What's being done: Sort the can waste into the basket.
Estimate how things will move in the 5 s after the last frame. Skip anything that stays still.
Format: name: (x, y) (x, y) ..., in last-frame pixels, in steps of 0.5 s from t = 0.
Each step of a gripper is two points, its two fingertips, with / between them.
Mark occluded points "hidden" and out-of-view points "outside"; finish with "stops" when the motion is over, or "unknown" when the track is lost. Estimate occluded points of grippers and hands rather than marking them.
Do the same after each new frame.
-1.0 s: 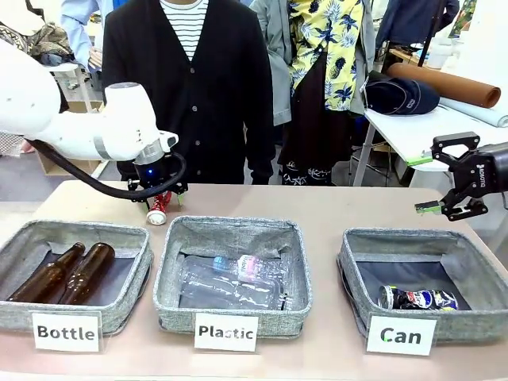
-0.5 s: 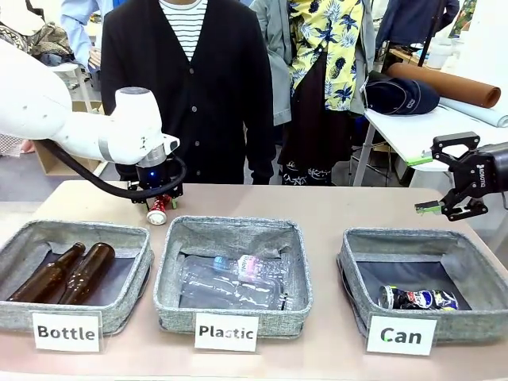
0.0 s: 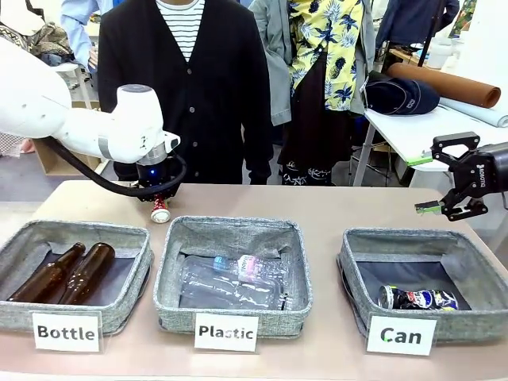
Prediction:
crushed red can: (160, 203) (153, 198) (113, 206) (97, 216) (187, 181) (331, 177) (411, 221) (424, 251) (427, 265) (413, 271) (402, 274)
robot's left gripper: (162, 208)/(158, 209) (159, 203)/(151, 204) (129, 202)/(121, 200) (107, 225)/(102, 221) (159, 203)/(155, 198) (371, 178)/(366, 168) (442, 230)/(437, 221) (438, 261)/(432, 250) (450, 254)/(436, 232) (448, 253)/(426, 220) (353, 219)/(334, 199)
robot's right gripper: (415, 207)/(406, 164) (415, 207)/(406, 164) (415, 207)/(406, 164) (414, 207)/(406, 164) (429, 205)/(408, 165) outside outside outside outside outside outside

